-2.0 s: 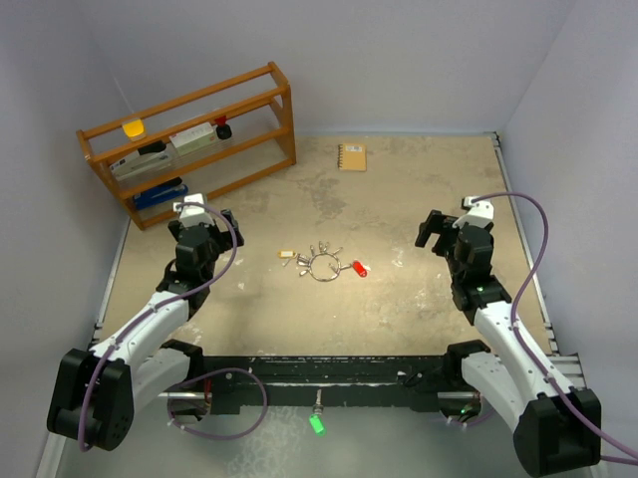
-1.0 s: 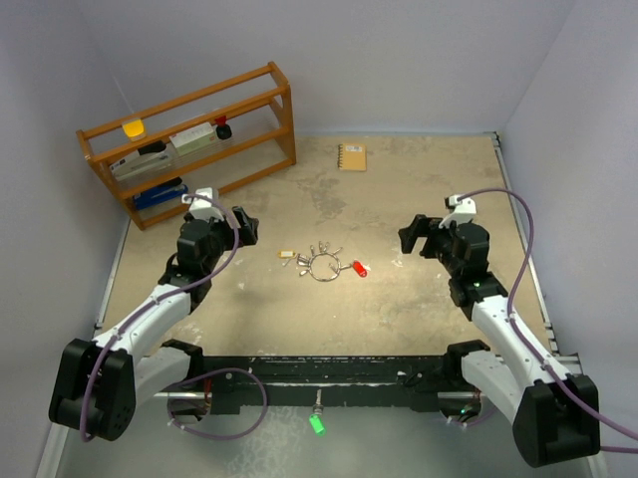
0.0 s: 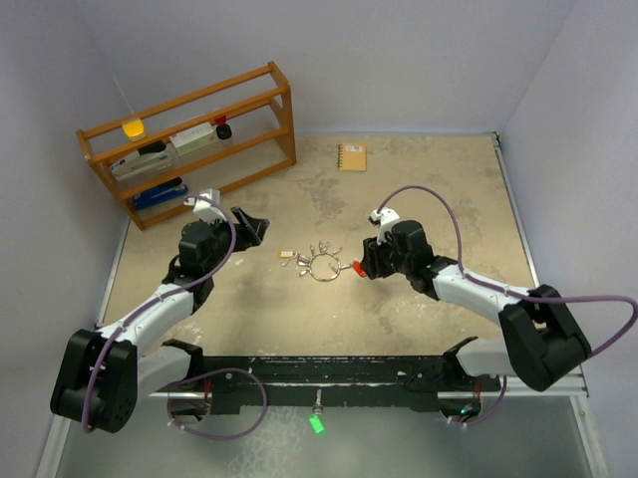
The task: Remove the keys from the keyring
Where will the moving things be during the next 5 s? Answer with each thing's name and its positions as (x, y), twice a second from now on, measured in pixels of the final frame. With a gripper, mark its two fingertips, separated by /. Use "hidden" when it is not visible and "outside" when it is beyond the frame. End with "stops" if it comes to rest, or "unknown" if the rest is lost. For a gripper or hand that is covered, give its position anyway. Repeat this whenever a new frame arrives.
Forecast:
large metal keyring with clips: (321, 263) (321, 263) (321, 263) (321, 263) (316, 262) (338, 245) (326, 243) (329, 237) (333, 238) (330, 240) (328, 232)
key with red tag: (356, 268) (356, 268) (356, 268) (356, 270) (349, 271) (338, 240) (331, 228) (333, 221) (334, 222) stops
key with yellow tag: (287, 256) (287, 256) (287, 256) (287, 256) (285, 255) (335, 254) (323, 262) (321, 258) (332, 257) (322, 265) (330, 254)
robot's left gripper: (246, 225)/(267, 221) (241, 223)/(268, 219) (243, 226)/(268, 222) (243, 226)/(268, 222) (251, 220)/(255, 219) (267, 213)/(271, 212) (280, 208)/(287, 211) (304, 221)/(311, 228) (307, 213)/(317, 225) (320, 214)/(332, 230) (325, 211)/(336, 229)
robot's right gripper: (360, 265)/(373, 259) (348, 263)/(361, 255) (345, 266)/(356, 259) (345, 265)/(351, 261) (345, 263)/(345, 263) (334, 225)/(335, 225) (331, 219)/(332, 219) (332, 205)/(333, 205) (332, 212)/(332, 212) stops

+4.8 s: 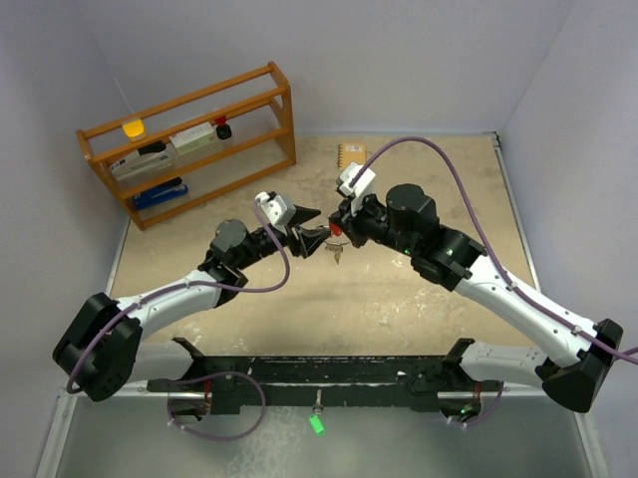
large metal keyring with clips: (336, 236) (319, 226) (305, 219) (300, 217) (308, 221) (309, 222) (307, 220) (307, 219) (308, 217) (310, 217) (323, 217)
key with red tag: (335, 227) (325, 224) (315, 218) (310, 212) (319, 219) (320, 219) (319, 216) (319, 216) (321, 214) (329, 205) (339, 197)
key with yellow tag: (337, 257) (322, 251) (309, 245) (304, 242) (312, 247) (314, 246) (310, 242) (310, 242) (308, 239) (307, 239) (320, 242)
robot's left gripper: (322, 212)/(333, 230) (335, 221)/(336, 223) (308, 202)/(310, 204) (308, 199)/(310, 202) (320, 209)/(322, 212) (322, 210)/(324, 212) (320, 205)/(322, 207) (320, 204)/(322, 207) (320, 203)/(323, 205) stops
robot's right gripper: (330, 216)/(330, 215) (328, 216)/(328, 215) (332, 217)/(339, 209) (321, 233)/(336, 215) (312, 229)/(329, 208) (313, 226)/(324, 212) (311, 227)/(323, 212) (312, 225)/(324, 209) (312, 221)/(318, 214) (317, 211)/(317, 210) (339, 198)/(339, 197)

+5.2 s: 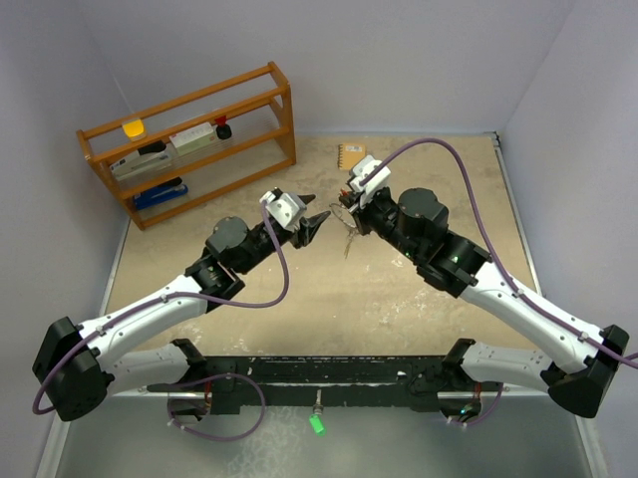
large metal keyring with clips: (344, 219) (332, 218) (331, 220) (334, 219) (328, 221) (330, 221) (337, 220) (335, 219) (330, 218) (328, 215) (326, 213)
key with yellow tag: (347, 248) (323, 237) (317, 245) (331, 243) (316, 249) (321, 247) (342, 243) (329, 245) (328, 245) (325, 241) (324, 240)
robot's left gripper: (317, 196)/(329, 211) (322, 190)/(338, 209) (329, 193)/(340, 206) (330, 192)/(342, 207) (329, 189)/(344, 207) (332, 191)/(343, 205) (338, 198)/(342, 203) (338, 200)/(340, 203) (333, 195)/(335, 198) (331, 190)/(334, 193) (329, 188)/(332, 191)

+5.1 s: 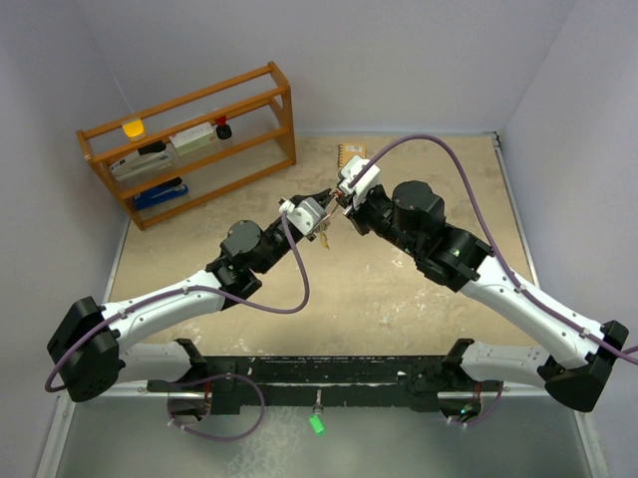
large metal keyring with clips: (325, 212) (321, 209) (319, 209) (316, 208) (311, 205) (310, 205) (313, 207) (311, 209) (299, 183) (280, 156) (280, 178)
key with red tag: (337, 193) (336, 191) (334, 192) (331, 193) (322, 195) (321, 196) (323, 198) (323, 200) hidden hidden hidden
key with yellow tag: (324, 240) (317, 238) (316, 238) (316, 237) (306, 230) (307, 230) (314, 232) (312, 235) (305, 212) (289, 194) (283, 220)
robot's left gripper: (329, 187)/(331, 189) (323, 184)/(325, 186) (320, 181)/(323, 183) (319, 181)/(321, 184) (312, 181)/(315, 183) (310, 180)/(313, 182) (316, 181)/(318, 183) (313, 183)/(316, 185) (312, 176)/(314, 178) (258, 127)/(262, 129) (269, 157)/(272, 159)
robot's right gripper: (337, 198)/(338, 197) (343, 192)/(344, 191) (341, 190)/(342, 189) (334, 199)/(335, 198) (322, 202)/(323, 201) (323, 203)/(324, 202) (323, 207)/(324, 206) (325, 204)/(326, 203) (336, 213)/(337, 212) (369, 239)/(370, 239) (400, 216)/(401, 216)

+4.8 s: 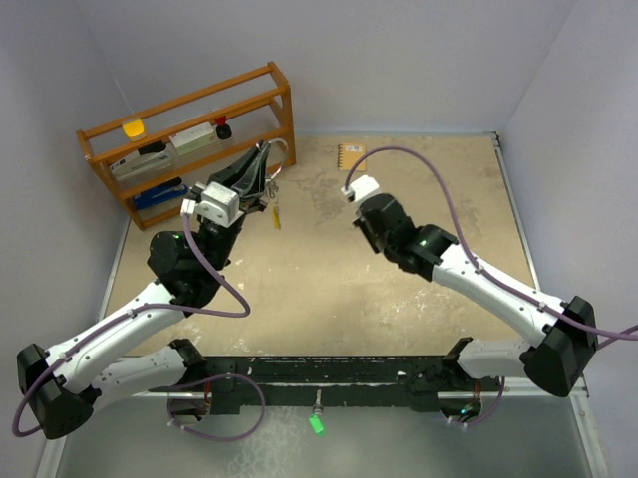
large metal keyring with clips: (274, 168) (288, 190) (295, 202) (305, 200) (311, 199) (313, 198) (314, 197) (313, 195) (346, 232) (351, 232) (343, 226)
key with yellow tag: (276, 216) (290, 226) (298, 240) (311, 235) (310, 229) (315, 231) (316, 229) (317, 226) hidden hidden hidden
robot's left gripper: (264, 139)/(267, 141) (277, 164)/(280, 165) (291, 174)/(294, 176) (304, 172)/(306, 174) (310, 171)/(313, 173) (310, 171)/(313, 173) (312, 169)/(314, 171) (311, 168)/(314, 170) (282, 157)/(300, 164) (285, 173)/(308, 184) (302, 190)/(325, 208)
robot's right gripper: (379, 227)/(380, 227) (394, 225)/(395, 225) (376, 228)/(394, 225) (372, 218)/(390, 210) (341, 244)/(350, 233) (319, 250)/(327, 238) (310, 240)/(318, 229) (310, 224)/(311, 223) (330, 220)/(331, 220) (348, 206)/(349, 205) (349, 203)/(350, 202)

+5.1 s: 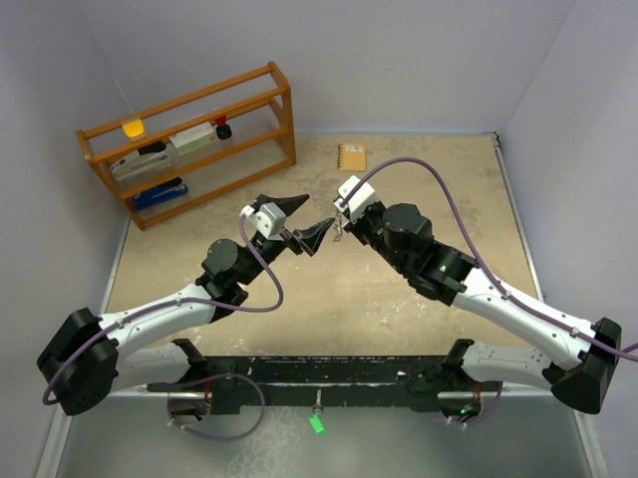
robot's left gripper: (310, 195)/(333, 217) (318, 199)/(341, 222) (319, 196)/(342, 220) (318, 193)/(343, 215) (321, 195)/(340, 212) (327, 201)/(346, 218) (328, 203)/(346, 217) (330, 204)/(349, 221) (329, 203)/(348, 221) (324, 204)/(342, 222) (334, 198)/(349, 227)

